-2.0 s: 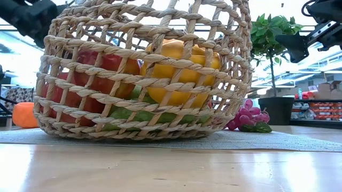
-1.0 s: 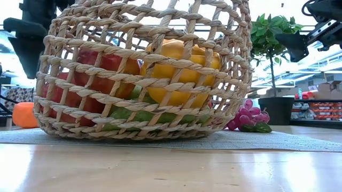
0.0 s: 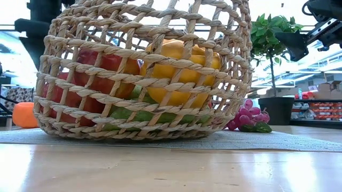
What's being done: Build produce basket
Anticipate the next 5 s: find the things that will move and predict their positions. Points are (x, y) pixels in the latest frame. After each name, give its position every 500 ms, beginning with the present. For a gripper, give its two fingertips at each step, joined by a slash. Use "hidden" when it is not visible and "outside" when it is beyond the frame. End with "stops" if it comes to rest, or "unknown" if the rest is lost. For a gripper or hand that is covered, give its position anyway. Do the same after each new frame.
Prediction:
orange fruit: (27, 115) (27, 115) (27, 115) (24, 114) (21, 113) hidden (90, 57) (128, 5) hidden hidden hidden
woven basket: (144, 68) (144, 68) (144, 69) (146, 69) (148, 69) (151, 69) stops
robot's left gripper: (51, 73)/(47, 75) (53, 85)/(54, 88) (46, 97)/(45, 104) (32, 102)/(25, 112) (33, 102)/(28, 108) (54, 81)/(53, 85) (85, 51)/(88, 52) (123, 7)/outside outside outside outside

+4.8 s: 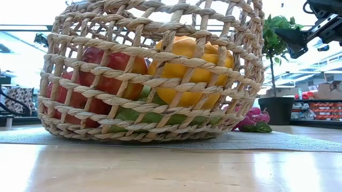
orange fruit: hidden hidden hidden (184, 22) (193, 5) hidden hidden hidden hidden hidden hidden
robot's left gripper: outside outside (178, 2)/(166, 9) (183, 20)/(168, 32) outside/(172, 1) (192, 19)/(176, 30) (189, 35)/(169, 50) outside outside outside (103, 23)/(103, 18)
robot's right gripper: (305, 2)/(275, 32) (305, 1)/(275, 31) (305, 1)/(275, 31) (305, 1)/(275, 31) (305, 1)/(275, 31) (305, 1)/(275, 31) (305, 0)/(275, 30) outside/(274, 29) outside/(274, 29) outside/(274, 23) outside/(275, 7)

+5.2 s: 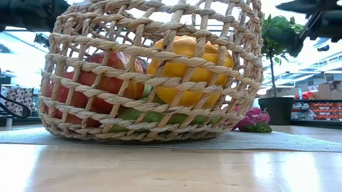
purple grape bunch: (246, 117) (246, 117) (246, 117) (246, 117) (246, 117) (244, 116) (238, 116) (231, 114) hidden hidden (229, 18)
robot's left gripper: (99, 25)/(98, 18) (91, 24)/(89, 17) (87, 26)/(82, 19) (88, 33)/(83, 27) (89, 37)/(84, 32) stops
robot's right gripper: (277, 3)/(265, 30) (265, 22)/(254, 43) (265, 24)/(253, 46) (255, 78)/(253, 88) (244, 93)/(241, 97) (240, 115)/(239, 113) (234, 123)/(235, 123) (230, 118)/(231, 118) (222, 99)/(225, 97) (226, 59)/(232, 56) (233, 17)/(239, 15)

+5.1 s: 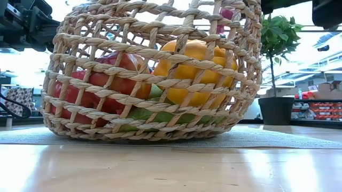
purple grape bunch: (229, 18) hidden hidden hidden hidden hidden (197, 5) (185, 10) hidden hidden hidden
robot's right gripper: (235, 11)/(240, 10) outside outside outside outside outside outside outside outside outside outside

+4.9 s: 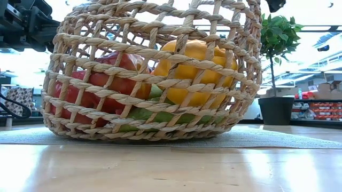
robot's right gripper: outside outside/(271, 13) outside/(267, 13) (276, 5)/(265, 21) stops

